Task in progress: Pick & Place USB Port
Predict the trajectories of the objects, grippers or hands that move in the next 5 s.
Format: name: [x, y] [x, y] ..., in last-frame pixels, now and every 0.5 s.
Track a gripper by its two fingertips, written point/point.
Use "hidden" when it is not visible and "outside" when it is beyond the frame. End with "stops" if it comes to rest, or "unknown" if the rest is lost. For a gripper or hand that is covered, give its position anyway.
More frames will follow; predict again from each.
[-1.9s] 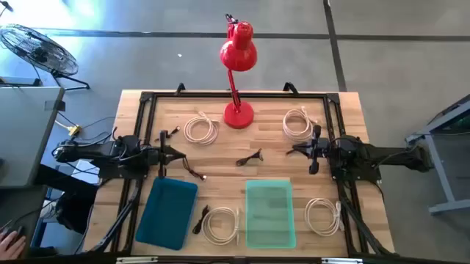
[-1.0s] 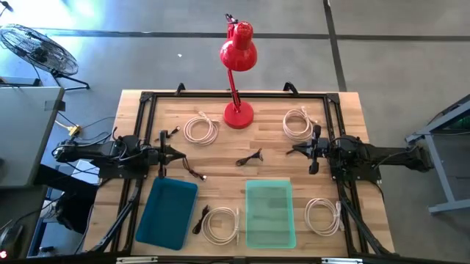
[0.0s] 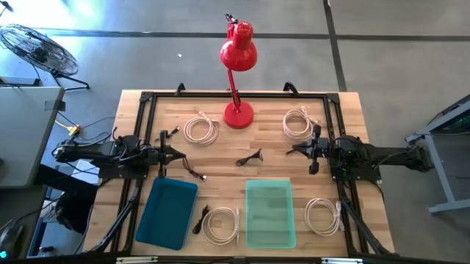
robot's left gripper: [186, 156]/[186, 156] [186, 156]/[186, 156] [186, 157]/[186, 157] [186, 155]/[186, 155] [186, 155]/[186, 155] [186, 155]/[186, 156] [186, 149]/[186, 151] stops
robot's right gripper: [292, 147]/[292, 147] [292, 147]/[292, 146] [294, 143]/[294, 142] [297, 132]/[297, 132] [296, 126]/[300, 120] [293, 115]/[300, 106] [294, 113]/[301, 105] [290, 123]/[295, 115] [288, 132]/[292, 124] [285, 134]/[290, 127] [286, 131]/[287, 130]

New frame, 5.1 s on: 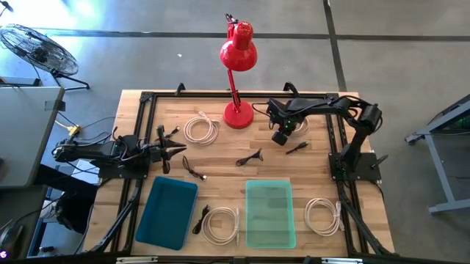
coiled white cable: [296, 122] [291, 117] [260, 141] [249, 153] [248, 157] stops
robot's left gripper: [186, 146]/[186, 148] [186, 147]/[186, 149] [185, 145]/[186, 147] [186, 148]/[186, 150] [190, 155]/[191, 159] [206, 152]/[206, 160] [229, 153]/[228, 160] [231, 153]/[230, 161] [239, 157]/[238, 164] [247, 153]/[246, 160] [249, 152]/[248, 158]
robot's right gripper: [285, 131]/[286, 131] [281, 131]/[282, 130] [258, 154]/[258, 153] [256, 172]/[256, 171] [257, 174]/[257, 174] stops

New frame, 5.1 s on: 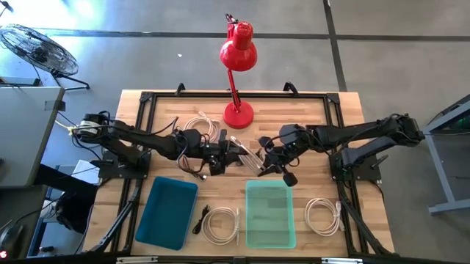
coiled white cable: [249, 158] [248, 155] [236, 158] [214, 148] [202, 159] [182, 184] [162, 205] [163, 205] [173, 204] stops
robot's left gripper: [249, 154]/[249, 157] [247, 155]/[247, 156] [232, 159]/[231, 160] [208, 140]/[208, 141] [199, 148]/[198, 150] [184, 169]/[184, 171] [169, 193]/[169, 194] [172, 196]/[169, 201] [173, 207]/[170, 213] [186, 149]/[185, 156] [184, 126]/[184, 132]
robot's right gripper: [258, 176]/[257, 175] [254, 169]/[253, 166] [254, 161]/[252, 149] [268, 140]/[270, 127] [266, 135]/[269, 123] [266, 136]/[269, 125] [268, 142]/[270, 131] [268, 152]/[268, 141] [270, 159]/[269, 148] [269, 158]/[269, 147] [271, 155]/[271, 144]

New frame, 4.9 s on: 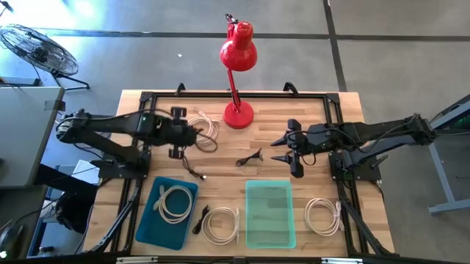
short black USB cable: hidden [167, 135] [167, 135] [167, 135] [167, 135] [167, 135] [167, 135] [167, 135] [179, 138] [195, 141] [211, 144]
robot's left gripper: [189, 127]/[189, 133] [168, 120]/[168, 126] [165, 122]/[166, 127] [163, 131]/[164, 136] [163, 130]/[165, 135] [166, 135]/[168, 139] [168, 134]/[169, 138] [168, 138]/[168, 139] [173, 133]/[174, 134] [203, 122]/[203, 124] [219, 143]/[219, 144]
robot's right gripper: [270, 157]/[270, 146] [271, 155]/[271, 143] [272, 156]/[273, 144] [273, 156]/[273, 145] [273, 156]/[273, 145] [273, 156]/[273, 145] [273, 156]/[274, 145] [273, 157]/[273, 146] [273, 157]/[273, 146] [264, 156]/[264, 144] [239, 166]/[237, 153]

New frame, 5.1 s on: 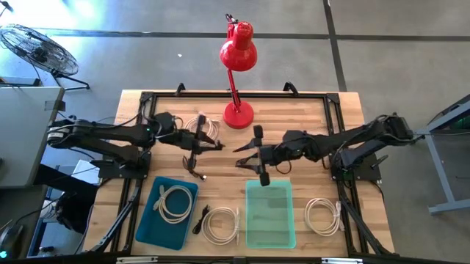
short black USB cable: [215, 145] [219, 147] [223, 148] [224, 148] [224, 148] [230, 149] [243, 152] [256, 155] [262, 171] [268, 187] [271, 196]
robot's left gripper: [223, 147]/[223, 149] [231, 152]/[231, 153] [233, 150]/[232, 152] [233, 150]/[233, 151] [234, 148]/[234, 150] [234, 149]/[234, 150] [235, 144]/[234, 152] [234, 141]/[232, 150] [225, 132]/[224, 141] [211, 134]/[210, 143] [202, 142]/[200, 151]
robot's right gripper: [235, 165]/[233, 152] [232, 157]/[232, 144] [232, 157]/[232, 144] [231, 155]/[231, 142] [223, 156]/[223, 143] [220, 151]/[219, 147] [223, 149]/[223, 146] [248, 156]/[248, 153] [261, 182]/[261, 180] [266, 192]/[267, 189] [261, 194]/[262, 186]

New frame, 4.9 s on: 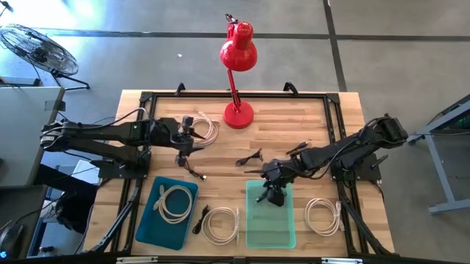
coiled white cable: [201, 130] [201, 130] [201, 130] [201, 130] [202, 129] [209, 127] [205, 129] [195, 133] [186, 157] [177, 186] [167, 213]
robot's left gripper: [206, 140]/[204, 148] [191, 145]/[189, 153] [191, 135]/[189, 142] [198, 139]/[195, 145] [201, 137]/[198, 143] [200, 138]/[200, 139] [204, 136]/[204, 136] [187, 145]/[187, 145] [181, 184]/[181, 185] [166, 210]/[166, 211] [162, 231]/[162, 231]
robot's right gripper: [262, 195]/[263, 187] [258, 189]/[258, 180] [255, 188]/[255, 179] [256, 190]/[255, 181] [256, 189]/[255, 180] [252, 190]/[250, 181] [250, 192]/[248, 183] [251, 194]/[247, 184] [251, 195]/[247, 185] [246, 190]/[243, 180] [251, 203]/[247, 193]

